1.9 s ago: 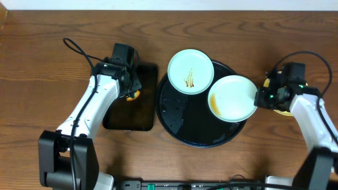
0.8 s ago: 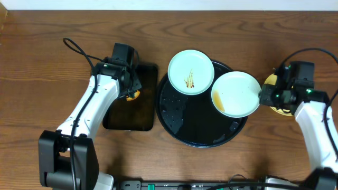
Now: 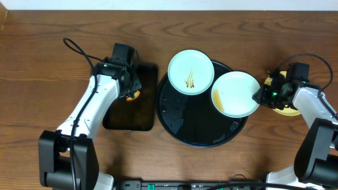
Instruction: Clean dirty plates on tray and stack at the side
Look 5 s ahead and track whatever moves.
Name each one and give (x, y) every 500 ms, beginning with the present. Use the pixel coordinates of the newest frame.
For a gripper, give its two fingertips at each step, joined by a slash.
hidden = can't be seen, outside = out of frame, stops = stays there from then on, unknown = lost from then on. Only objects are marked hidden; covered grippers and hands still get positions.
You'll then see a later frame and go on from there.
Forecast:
pale green plate with orange smear: (236, 94) (239, 89) (242, 85) (239, 82) (236, 77) (245, 76) (271, 80) (293, 86) (290, 89) (288, 91) (288, 91)
robot's right gripper: (254, 97)/(258, 99) (257, 96)/(257, 96) (270, 84)/(270, 84) (256, 79)/(256, 79) (253, 76)/(253, 76) (260, 75)/(260, 75) (306, 87)/(306, 87) (317, 96)/(317, 96) (288, 77)/(307, 93) (243, 76)/(264, 83) (219, 65)/(236, 64)

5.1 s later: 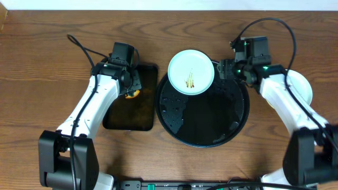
pale green plate with brown sauce: (191, 72) (191, 72) (189, 78) (198, 94) (200, 100) stops
green and yellow sponge: (132, 90) (131, 88) (131, 89) (152, 87) (185, 98) (199, 103) (204, 105) (204, 106) (188, 99) (163, 89) (141, 85)
robot's left gripper: (129, 86)/(130, 86) (129, 85)/(130, 85) (129, 86)/(130, 86) (153, 86)/(153, 86) (186, 98)/(187, 98) (204, 103)/(205, 103) (207, 103)/(208, 103) (204, 107)/(205, 107) (184, 96)/(185, 96) (160, 84)/(162, 84) (136, 82)/(137, 82)
robot's right gripper: (219, 66)/(234, 66) (210, 73)/(224, 73) (209, 77)/(209, 77) (221, 95)/(221, 95) (222, 101)/(222, 101) (222, 101)/(222, 101) (222, 101)/(222, 101) (222, 102)/(222, 102) (222, 103)/(222, 103) (219, 103)/(225, 103) (220, 101)/(223, 101)

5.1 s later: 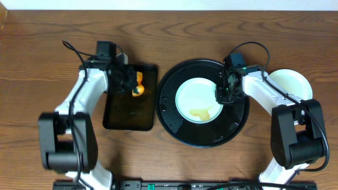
pale green plate with brown sauce: (199, 100) (199, 100) (199, 100) (199, 100) (199, 100) (198, 100) (198, 100) (197, 99) (197, 95) (210, 82) (222, 73)
green and yellow sponge: (137, 84) (129, 92) (129, 97) (135, 98) (137, 95) (144, 92) (148, 90) stops
black rectangular tray: (131, 98) (128, 98) (126, 98) (125, 99) (123, 99) (127, 98) (131, 98) stops
robot's left gripper: (135, 85)/(136, 85) (122, 97)/(124, 96) (138, 96)/(139, 96) (130, 98)/(131, 98) (132, 92)/(134, 92) (147, 89)/(149, 89) (140, 91)/(153, 91) (135, 88)/(151, 88) (127, 87)/(145, 87) (123, 82)/(141, 81) (123, 81)/(141, 80)
robot's right gripper: (220, 101)/(223, 102) (219, 101)/(223, 102) (220, 101)/(223, 101) (220, 101)/(223, 102) (219, 100)/(223, 101) (221, 101)/(221, 101) (219, 100)/(222, 100) (219, 100)/(219, 100) (217, 94)/(217, 94) (235, 74)/(235, 74) (242, 63)/(242, 63)

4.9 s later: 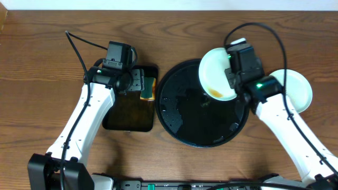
pale green plate with brown sauce: (222, 74) (220, 69) (221, 67) (241, 70) (281, 77) (292, 91) (288, 91) stops
robot's left gripper: (123, 81)/(141, 80) (123, 81)/(141, 80) (123, 81)/(141, 80) (123, 80)/(141, 80) (123, 80)/(141, 80) (123, 80)/(141, 80) (105, 88)/(125, 84) (93, 103)/(116, 97) (89, 112)/(113, 107) stops
robot's right gripper: (244, 65)/(244, 65) (233, 60)/(233, 60) (236, 59)/(236, 59) (264, 64)/(264, 64) (317, 84)/(317, 84) (315, 85)/(322, 90) (263, 78)/(284, 83) (258, 94)/(285, 98) (262, 112)/(292, 115) (257, 124)/(286, 128) (255, 128)/(285, 129)

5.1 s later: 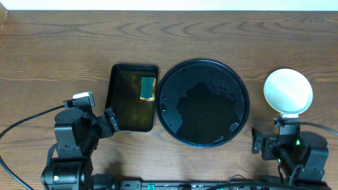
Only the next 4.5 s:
robot's right gripper: (253, 129)/(284, 128) (256, 117)/(290, 113) (251, 105)/(284, 101) (242, 110)/(272, 106) stops

